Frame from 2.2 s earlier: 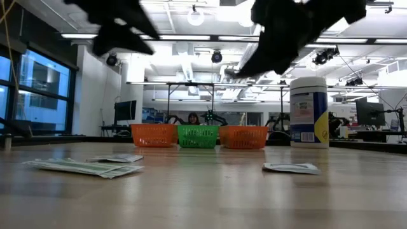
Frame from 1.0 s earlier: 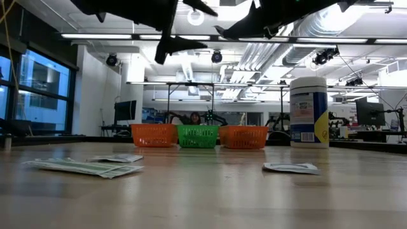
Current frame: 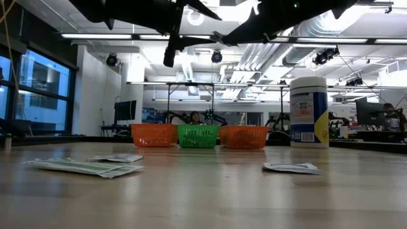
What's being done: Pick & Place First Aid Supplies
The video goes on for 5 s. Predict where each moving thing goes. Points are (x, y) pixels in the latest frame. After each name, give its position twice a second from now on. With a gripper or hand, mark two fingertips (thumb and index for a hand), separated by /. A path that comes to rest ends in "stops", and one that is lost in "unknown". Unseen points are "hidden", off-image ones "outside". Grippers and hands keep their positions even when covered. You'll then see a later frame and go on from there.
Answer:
small white sachet: (220, 38) (220, 36) (220, 37) (215, 55) (208, 77) (195, 103) (199, 115) (197, 121) (198, 127) stops
robot's left gripper: (216, 41)/(221, 21) (215, 44)/(221, 25) (217, 38)/(219, 33) (218, 36)/(218, 36) (203, 73)/(203, 73) (192, 98)/(192, 98) (195, 110)/(197, 107) (191, 106)/(202, 96) (192, 103)/(203, 93) (191, 85)/(202, 75) (149, 59)/(157, 49)
robot's right gripper: (224, 42)/(224, 42) (221, 39)/(221, 39) (221, 39)/(221, 39) (221, 37)/(221, 38) (241, 48)/(243, 54) (246, 54)/(251, 59) (248, 61)/(255, 65) (249, 66)/(256, 71) (259, 79)/(262, 83) (270, 74)/(268, 83) (271, 61)/(267, 76)

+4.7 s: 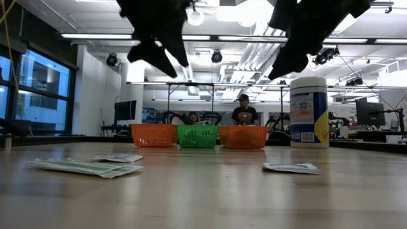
white wipe packet: (291, 168) (291, 168) (291, 168) (272, 170) (267, 162) (271, 158) (259, 117) (245, 94) (237, 77) (231, 68) (229, 67)
human hand on the left: outside outside outside (225, 125)/(222, 129) (211, 124)/(208, 128) (197, 122)/(195, 127) (190, 96)/(188, 102) (202, 89)/(201, 95) (217, 98)/(216, 105) (220, 100)/(222, 107) (217, 91)/(220, 98)
human hand on the right: outside outside (261, 123)/(262, 127) (244, 111)/(247, 118) (246, 119)/(248, 124) (250, 124)/(252, 129) (245, 124)/(250, 128) (242, 124)/(247, 128) stops
robot's left gripper: (176, 76)/(187, 67) (134, 49)/(139, 35) (110, 35)/(112, 16) (102, 33)/(104, 11) (98, 35)/(100, 14) (96, 35)/(97, 13) (97, 35)/(98, 13) (139, 37)/(148, 18) (164, 57)/(175, 45) (199, 60)/(213, 43) (216, 72)/(230, 52)
robot's right gripper: (275, 70)/(270, 79) (285, 83)/(277, 99) (306, 158)/(285, 155) (304, 202)/(283, 191) (298, 205)/(290, 200) (289, 192)/(289, 192) (271, 128)/(271, 128) (250, 95)/(250, 95) (241, 84)/(241, 84) (232, 67)/(232, 67) (232, 73)/(232, 73)

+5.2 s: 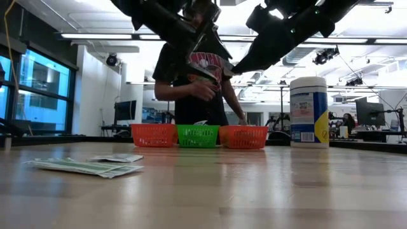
white wipe packet: (230, 69) (230, 68) (232, 69) (231, 73) (219, 91) (208, 110) (196, 127) hidden hidden hidden hidden
human hand on the left: (216, 85)/(218, 91) (222, 90)/(223, 97) (254, 102)/(255, 110) (278, 105)/(280, 114) outside outside outside outside outside outside outside
human hand on the right: (240, 124)/(245, 128) (245, 118)/(248, 123) (254, 101)/(252, 108) (277, 104)/(278, 110) outside outside outside outside outside outside outside
robot's left gripper: (216, 79)/(231, 59) (218, 76)/(229, 62) (225, 75)/(232, 65) (228, 71)/(228, 70) (224, 76)/(224, 76) (197, 100)/(197, 100) (195, 121)/(195, 120) (190, 121)/(204, 113) (183, 101)/(199, 95) (164, 84)/(181, 78) (114, 85)/(130, 78)
robot's right gripper: (232, 73)/(232, 73) (231, 71)/(231, 71) (231, 70)/(231, 70) (232, 72)/(232, 72) (239, 70)/(238, 74) (262, 66)/(263, 70) (266, 69)/(268, 73) (270, 73)/(272, 76) (270, 71)/(271, 76) (271, 70)/(272, 76) (272, 64)/(273, 73)

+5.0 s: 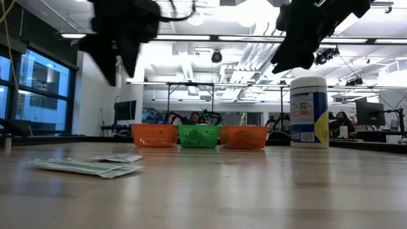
white wipe packet: (116, 158) (116, 158) (116, 158) (116, 158) (117, 158) (114, 152) (142, 140) (175, 114) (204, 83) (234, 53) (246, 41)
robot's left gripper: (118, 85)/(134, 78) (75, 103)/(85, 86) (107, 107)/(94, 102) (116, 140)/(96, 144) (113, 161)/(90, 172) (109, 166)/(100, 170) (114, 161)/(114, 161) (180, 109)/(180, 109) (230, 57)/(230, 57) (236, 52)/(236, 52) (236, 53)/(236, 53)
robot's right gripper: (272, 65)/(273, 74) (277, 58)/(278, 71) (286, 66)/(283, 81) (296, 65)/(288, 83) (297, 61)/(288, 81) (298, 61)/(289, 80) (286, 45)/(278, 68) (273, 37)/(257, 46) (256, 41)/(240, 41) (246, 42)/(242, 42) (246, 40)/(246, 40)

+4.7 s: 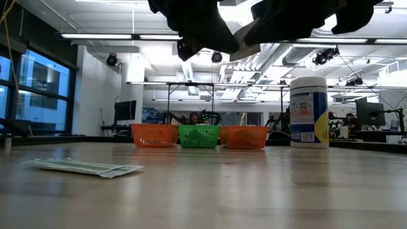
white wipe packet: (245, 41) (246, 41) (260, 78) (241, 82) (222, 86) (209, 94) (207, 107) (204, 120) (202, 126) stops
robot's left gripper: (235, 52)/(235, 52) (235, 55)/(236, 53) (212, 62)/(224, 52) (175, 64)/(183, 64) (176, 81)/(181, 81) (168, 85)/(170, 82) (161, 84)/(163, 80) (161, 84)/(163, 80) (161, 84)/(162, 80) (156, 79)/(157, 75) (147, 73)/(148, 65)
robot's right gripper: (245, 42)/(244, 42) (247, 41)/(247, 41) (261, 75)/(261, 75) (253, 72)/(253, 72) (225, 72)/(225, 72) (204, 93)/(204, 93) (203, 121)/(203, 121) (205, 128)/(205, 128) (201, 124)/(204, 126) (200, 106)/(207, 111) (212, 85)/(218, 90)

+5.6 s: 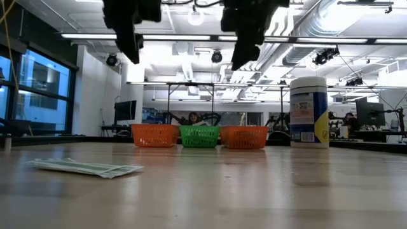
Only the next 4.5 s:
green-and-white wrapped bandage: (69, 163) (69, 163) (69, 163) (69, 163) (75, 161) (81, 159) (86, 157) (93, 155) (101, 149) (175, 99)
stack of green-and-white wrapped bandages: (86, 168) (86, 168) (86, 168) (86, 168) (94, 167) (101, 167) (108, 166) stops
robot's left gripper: (139, 63)/(135, 51) (104, 85)/(85, 74) (84, 144)/(49, 143) (74, 173)/(32, 175) (82, 180)/(40, 187) (72, 183)/(52, 186) (60, 184)/(59, 184) (85, 165)/(85, 165) (90, 146)/(90, 146) (156, 107)/(156, 107)
robot's right gripper: (234, 64)/(234, 71) (270, 51)/(266, 61) (310, 36)/(304, 49) (314, 29)/(308, 42) (309, 25)/(304, 38) (308, 25)/(303, 38) (308, 25)/(303, 38) (310, 25)/(304, 39) (310, 26)/(304, 40) (307, 31)/(301, 44)

